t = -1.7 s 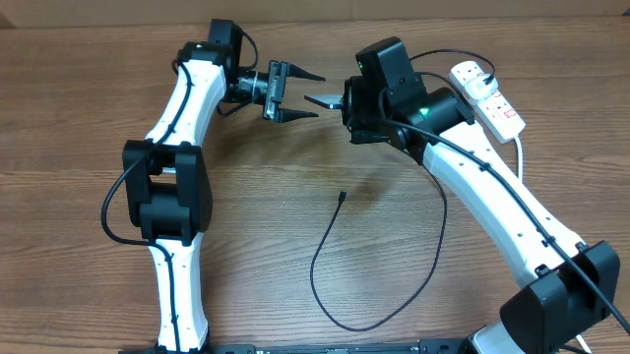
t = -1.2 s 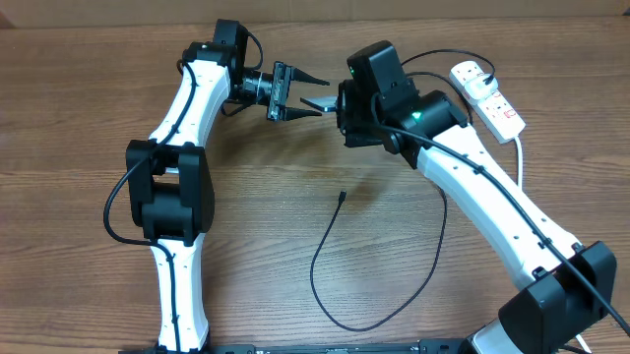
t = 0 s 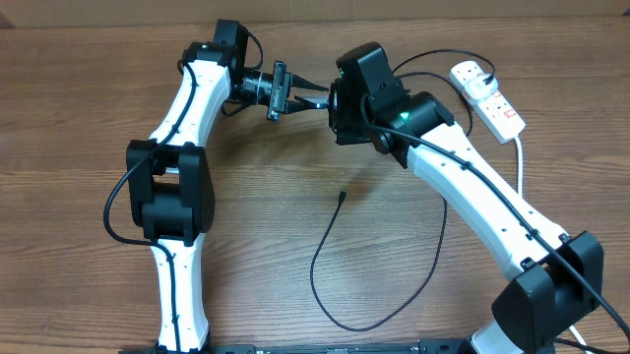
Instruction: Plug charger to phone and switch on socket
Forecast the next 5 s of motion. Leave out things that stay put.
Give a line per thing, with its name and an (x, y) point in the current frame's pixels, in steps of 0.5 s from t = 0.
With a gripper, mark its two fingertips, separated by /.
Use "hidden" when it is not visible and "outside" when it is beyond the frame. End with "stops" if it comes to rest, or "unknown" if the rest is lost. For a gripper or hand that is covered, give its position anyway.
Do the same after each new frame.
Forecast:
Galaxy smartphone: (316, 101) (315, 100) (310, 99) (297, 95) (298, 106) (281, 106) (272, 105) stops
robot's left gripper: (325, 103)/(327, 92) (326, 98)/(326, 98) (317, 98)/(317, 98) (302, 91)/(302, 91) (293, 96)/(293, 96) (278, 101)/(278, 101) (273, 105)/(273, 105) stops
robot's right gripper: (332, 105)/(332, 108) (331, 99)/(331, 112) (319, 83)/(336, 122) (339, 134)/(387, 149) (350, 142)/(395, 152) (346, 175)/(370, 179) (345, 199)/(364, 202) (359, 192)/(383, 196) (339, 197)/(360, 203) (346, 210)/(366, 216) (334, 196)/(357, 202)

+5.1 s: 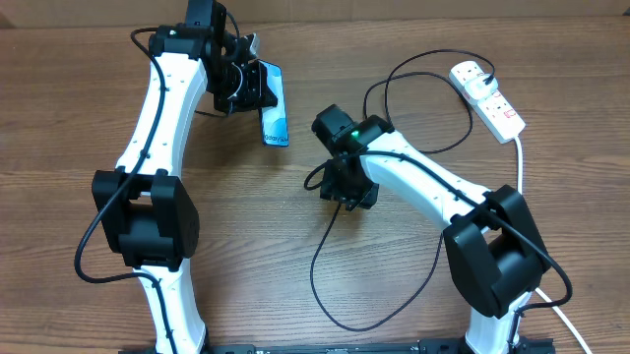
Galaxy smartphone: (273, 103) (273, 103) (273, 103) (273, 103) (273, 103) (276, 102) (279, 101) (294, 89) (317, 65) (311, 65) (299, 73)
robot's left gripper: (273, 103)/(273, 103) (273, 102)/(273, 102) (273, 102)/(273, 102) (273, 102)/(273, 102) (273, 102)/(273, 102) (273, 102)/(273, 102) (273, 102)/(273, 102) (302, 84)/(302, 84) (319, 61)/(319, 61) stops
robot's right gripper: (331, 198)/(354, 203) (335, 197)/(353, 202) (338, 199)/(352, 203) (340, 203)/(353, 206) (341, 204)/(350, 206) (341, 204)/(344, 205) (341, 203)/(341, 203) (339, 193)/(339, 193) (330, 174)/(330, 174) (327, 167)/(327, 167) (326, 157)/(326, 157)

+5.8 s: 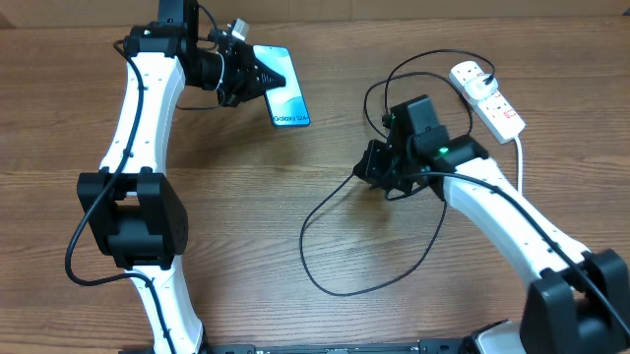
black charger cable plug: (358, 169) (354, 190) (366, 178) (364, 180) (359, 185) (356, 189) (354, 191) (353, 192) (353, 192) (354, 189) (339, 179)
robot's right gripper: (358, 172)/(358, 172) (354, 190)/(358, 191) (357, 171)/(381, 182) (365, 179)/(386, 192) (354, 182)/(374, 194) (359, 186)/(371, 194) (351, 187)/(359, 193) (356, 188)/(363, 193) (358, 187)/(364, 190) (359, 187)/(359, 187) (344, 166)/(344, 166)

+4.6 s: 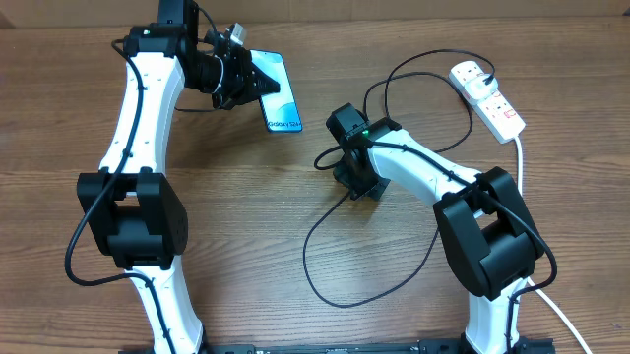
Galaxy smartphone: (277, 90) (288, 84) (301, 76) (301, 76) (301, 76) (301, 76) (301, 76) (301, 76) (303, 76) (304, 76) (298, 73)
black charger cable plug: (354, 189) (335, 176) (312, 160) (312, 152) (312, 144) (311, 140) stops
robot's left gripper: (276, 89)/(276, 89) (287, 85)/(287, 85) (301, 70)/(301, 70) (302, 70)/(302, 70) (302, 70)/(302, 70) (302, 70)/(302, 70) (302, 70)/(302, 70) (302, 70)/(302, 70) (302, 70)/(302, 70) (309, 73)/(309, 73) (300, 68)/(300, 68)
robot's right gripper: (359, 186)/(359, 186) (339, 158)/(339, 158) (315, 171)/(315, 171) (319, 157)/(319, 157) (314, 154)/(314, 154) (312, 146)/(312, 146) stops

